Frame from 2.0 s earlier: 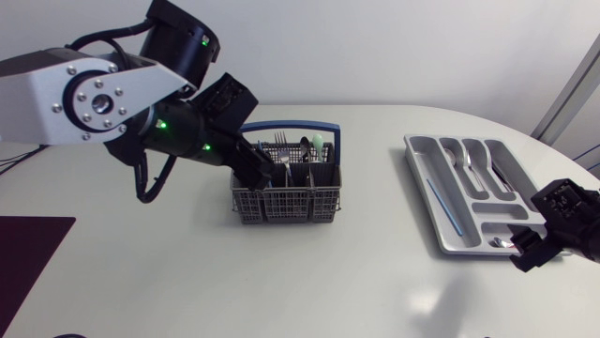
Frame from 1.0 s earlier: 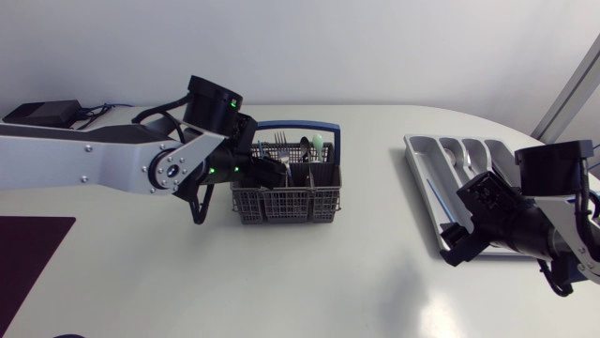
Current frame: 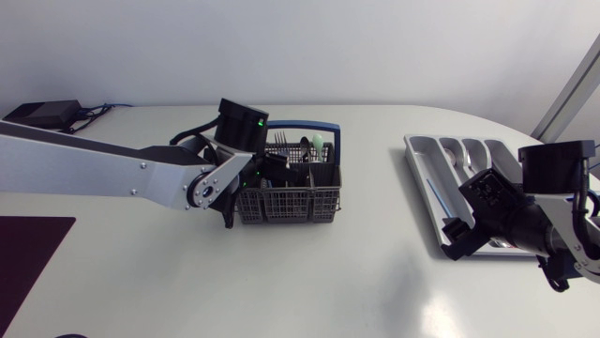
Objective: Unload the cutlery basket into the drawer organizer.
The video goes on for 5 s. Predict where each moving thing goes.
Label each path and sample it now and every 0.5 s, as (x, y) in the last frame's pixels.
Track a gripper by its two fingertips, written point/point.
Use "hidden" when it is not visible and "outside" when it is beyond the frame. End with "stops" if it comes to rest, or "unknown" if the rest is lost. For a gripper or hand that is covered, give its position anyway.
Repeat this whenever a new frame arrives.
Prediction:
blue chopstick: (268, 177) (268, 177) (270, 177) (268, 177) (267, 176) (271, 161) (276, 122) (319, 143) (332, 160) (337, 167) (337, 167)
robot's left gripper: (256, 153)/(279, 159) (258, 154)/(270, 156) (266, 152)/(274, 153) (274, 152)/(276, 152) (268, 153)/(269, 153) (282, 139)/(283, 140) (278, 78)/(279, 78) (335, 121)/(336, 121) (350, 134)/(350, 134) (352, 135)/(353, 135) (348, 135)/(363, 134)
robot's right gripper: (442, 224)/(469, 204) (442, 225)/(469, 206) (442, 226)/(468, 207) (442, 226)/(469, 206) (442, 229)/(469, 210) (445, 229)/(472, 209) (438, 226)/(466, 204) (393, 197)/(418, 174) (334, 200)/(355, 183) (331, 190)/(338, 185) (332, 190)/(333, 190)

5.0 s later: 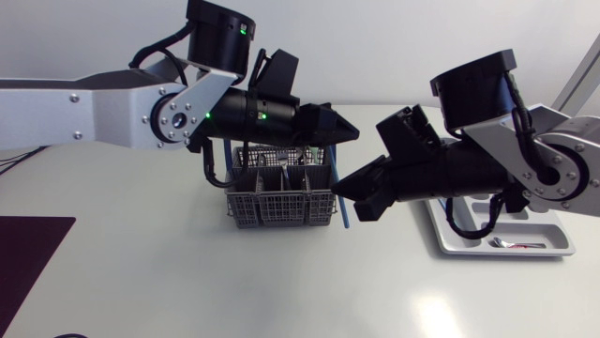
grey cutlery basket with blue handle: (281, 182) (281, 182) (281, 182) (281, 182) (281, 182) (281, 182) (281, 182) (278, 184) (275, 191) (281, 198) (283, 201)
blue chopstick: (337, 167) (418, 174) (461, 191) (457, 207) (449, 212) stops
large metal fork: (285, 172) (285, 172) (285, 172) (285, 172) (285, 172) (285, 172) (285, 172) (281, 173) (275, 179) (276, 187) (277, 191)
robot's left gripper: (348, 135)/(363, 134) (286, 53)/(308, 46) (264, 125)/(283, 135) (260, 158)/(277, 172) (241, 160)/(259, 176) (222, 200)/(235, 218) (232, 208)/(237, 215) (238, 205)/(240, 206) (230, 194)/(231, 195) (227, 191)/(233, 197) (229, 187)/(241, 201)
robot's right gripper: (332, 190)/(333, 190) (399, 193)/(400, 192) (458, 205)/(459, 205) (454, 213)/(456, 213) (450, 189)/(471, 184) (375, 172)/(395, 163) (342, 136)/(346, 135) (327, 150)/(329, 150) (308, 195)/(309, 193) (324, 185)/(336, 178) (304, 164)/(318, 155)

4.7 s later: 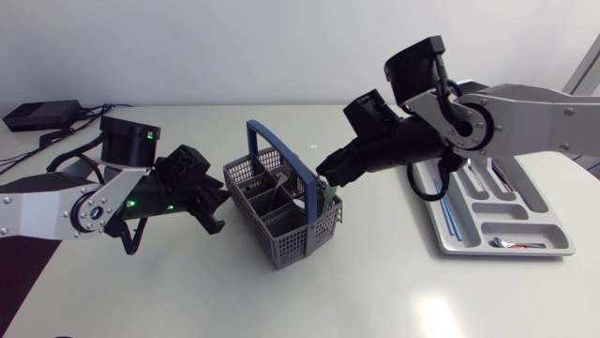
large metal fork: (277, 191) (277, 191) (277, 191) (277, 191) (276, 190) (281, 185) (310, 159) (338, 133) (369, 118) (392, 146) (383, 162)
robot's left gripper: (225, 184)/(234, 194) (232, 184)/(243, 198) (235, 183)/(247, 197) (235, 183)/(247, 197) (237, 183)/(248, 197) (237, 182)/(248, 197) (240, 183)/(252, 197) (244, 185)/(256, 200) (274, 163)/(289, 184) (310, 182)/(323, 203) (335, 214)/(346, 237)
robot's right gripper: (316, 173)/(331, 164) (297, 160)/(310, 151) (288, 161)/(301, 152) (295, 162)/(308, 153) (287, 171)/(298, 162) (281, 164)/(286, 160) (283, 158)/(283, 157) (311, 116)/(312, 116) (402, 70)/(403, 70) (422, 100)/(422, 99) (402, 107)/(402, 106)

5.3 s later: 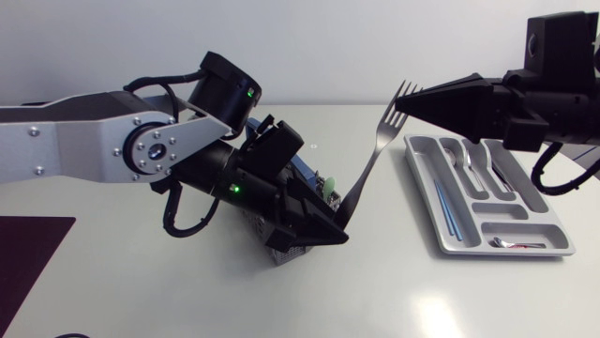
large metal fork: (373, 160) (363, 160) (365, 161) (368, 142) (367, 134) (363, 134) (362, 134) (364, 127) (406, 123) (470, 133) (502, 150)
robot's left gripper: (339, 220)/(348, 242) (346, 221)/(355, 243) (345, 222)/(354, 242) (334, 201)/(346, 219) (344, 181)/(344, 182) (345, 182)/(345, 183) (345, 182)/(345, 183) (346, 177)/(351, 181) (331, 161)/(349, 178) (286, 122)/(312, 143) (261, 136)/(286, 159)
robot's right gripper: (392, 103)/(392, 102) (380, 101)/(380, 101) (378, 101)/(379, 100) (380, 109)/(395, 103) (356, 133)/(380, 123) (342, 135)/(367, 125) (345, 132)/(356, 128) (348, 130)/(350, 129) (380, 123)/(382, 122) (458, 136)/(459, 136) (495, 146)/(497, 146)

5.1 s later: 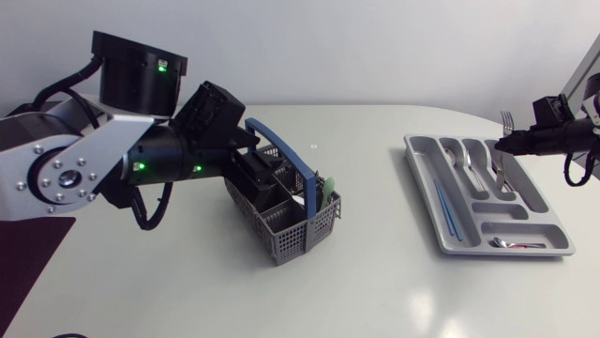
grey cutlery basket with blue handle: (283, 197) (283, 197) (283, 197) (283, 197) (283, 197) (283, 197) (283, 197) (284, 197) (289, 196) (299, 198) (299, 198)
large metal fork: (503, 154) (502, 158) (501, 158) (491, 161) (485, 162) (480, 167) (475, 170) stops
robot's left gripper: (260, 139)/(285, 162) (256, 140)/(282, 164) (258, 143)/(283, 167) (257, 150)/(282, 175) (256, 149)/(282, 174) (251, 151)/(277, 176) (208, 145)/(235, 164) (212, 179)/(234, 193) (225, 170)/(247, 183) (246, 160)/(266, 174) (224, 157)/(245, 172)
robot's right gripper: (493, 149)/(495, 149) (492, 155)/(494, 155) (492, 158)/(493, 158) (482, 160)/(483, 160) (482, 162)/(484, 162) (475, 166)/(488, 166) (405, 159)/(422, 151) (351, 188)/(367, 178) (332, 200)/(348, 189) (324, 220)/(341, 204) (354, 192)/(372, 182)

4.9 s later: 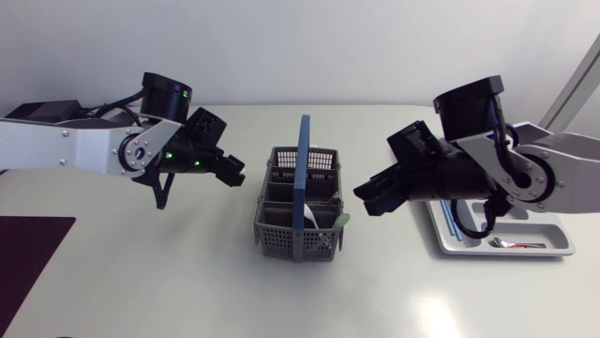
grey cutlery basket with blue handle: (299, 198) (299, 198) (306, 199) (309, 200) (307, 199) (291, 192) (281, 186) (281, 186) (259, 197) (258, 197) (286, 201)
robot's left gripper: (224, 152)/(246, 167) (241, 190)/(250, 200) (264, 226)/(265, 228) (275, 241)/(276, 242) (283, 252)/(284, 253) (263, 229)/(264, 229) (245, 205)/(246, 206) (245, 217)/(245, 218) (217, 221)/(217, 221) (207, 212)/(207, 213) (229, 196)/(229, 196)
robot's right gripper: (354, 194)/(372, 183) (352, 159)/(358, 157) (337, 147)/(339, 147) (335, 144)/(336, 143) (330, 150)/(331, 149) (331, 153)/(333, 153) (333, 145)/(335, 145) (324, 140)/(325, 140) (313, 166)/(315, 165) (312, 171)/(314, 171) (337, 191)/(339, 190)

